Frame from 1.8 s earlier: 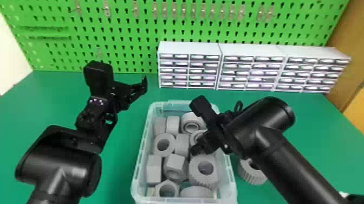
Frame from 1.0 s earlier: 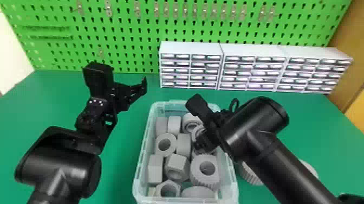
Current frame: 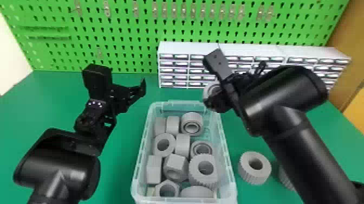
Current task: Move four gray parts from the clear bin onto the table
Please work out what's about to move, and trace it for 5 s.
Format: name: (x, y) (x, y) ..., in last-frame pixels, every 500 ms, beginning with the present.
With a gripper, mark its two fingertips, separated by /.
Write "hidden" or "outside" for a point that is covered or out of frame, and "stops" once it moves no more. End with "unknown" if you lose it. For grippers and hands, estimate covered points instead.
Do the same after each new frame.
gray bearing: (214, 95) (253, 98) (270, 119) (270, 134) (271, 145) (271, 146) (268, 147) stops
robot's right gripper: (206, 100)/(211, 96) (244, 100)/(250, 97) (261, 120)/(267, 119) (259, 133)/(264, 132) (260, 143)/(265, 142) (259, 144)/(265, 143) (258, 144)/(267, 143) (255, 143)/(270, 141) (248, 119)/(265, 114) (217, 109)/(233, 101) (202, 117)/(217, 107)

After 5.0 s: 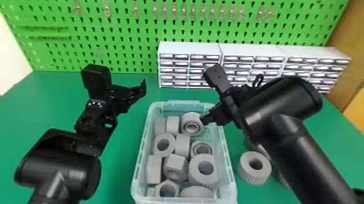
robot's right gripper: (202, 117)/(217, 107) (199, 131)/(213, 120) (198, 136)/(212, 126) (191, 142)/(205, 132) (192, 146)/(205, 136) (193, 149)/(206, 139) (195, 151)/(208, 141) (194, 142)/(207, 133) (191, 151)/(204, 141) (189, 157)/(202, 147) (191, 160)/(204, 150)

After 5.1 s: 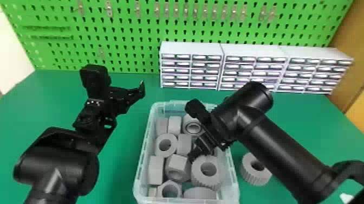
robot's left gripper: (114, 78)/(144, 83) (113, 80)/(142, 85) (110, 83)/(140, 88) (107, 80)/(137, 85) (105, 80)/(135, 86) (105, 80)/(135, 86) (105, 81)/(135, 86) stops
robot's right gripper: (193, 160)/(206, 150) (194, 141)/(207, 132) (186, 141)/(198, 131) (193, 154)/(205, 143) (189, 154)/(200, 142) (190, 154)/(200, 142) (190, 157)/(200, 144) (198, 152)/(208, 140) (201, 149)/(211, 137) (204, 159)/(214, 146) (207, 162)/(216, 149)

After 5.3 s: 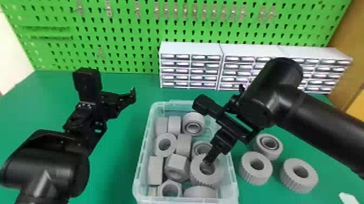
gray ridged gear: (206, 172) (207, 172) (207, 172) (204, 169) (202, 163) (201, 165) (200, 150) (207, 129) (229, 111) (257, 112) (286, 129)
robot's right gripper: (207, 162)/(216, 149) (206, 165)/(215, 151) (204, 167)/(213, 154) (199, 163)/(208, 150) (198, 159)/(205, 150) (200, 159)/(205, 153) (201, 147)/(206, 141) (205, 123)/(211, 118) (230, 103)/(237, 100) (260, 106)/(269, 103) (297, 125)/(307, 124)

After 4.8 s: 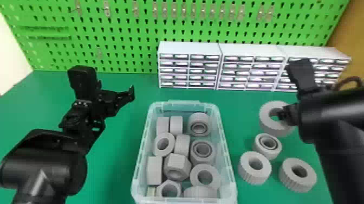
gray ridged gear: (276, 119) (300, 145) (306, 147) (306, 145) (300, 144) (295, 147) (292, 151) (291, 153) stops
gray ridged gear: (297, 174) (297, 174) (297, 174) (298, 174) (289, 173) (286, 173) stops
robot's right gripper: (283, 114)/(293, 112) (307, 142)/(317, 141) (313, 143)/(323, 143) (312, 142)/(322, 141) (306, 140)/(315, 139) (300, 143)/(309, 143) (297, 145)/(307, 144) (291, 147)/(311, 146) (289, 130)/(310, 129) (277, 102)/(298, 99) (267, 88)/(288, 85)

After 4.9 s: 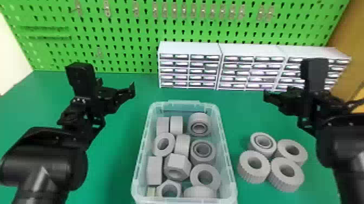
robot's left gripper: (106, 79)/(135, 84) (99, 68)/(129, 72) (96, 67)/(126, 72) (99, 65)/(130, 71) (95, 64)/(127, 69) (90, 61)/(123, 67) (92, 62)/(125, 68) (89, 54)/(124, 60) (90, 55)/(124, 61) (88, 61)/(122, 67) (86, 63)/(120, 68)
robot's right gripper: (266, 91)/(287, 88) (271, 81)/(293, 79) (280, 78)/(303, 75) (285, 75)/(308, 73) (285, 75)/(308, 73) (277, 71)/(299, 69) (270, 76)/(291, 74) (265, 79)/(286, 77) (261, 79)/(281, 77) (258, 81)/(278, 79) (256, 81)/(276, 79)

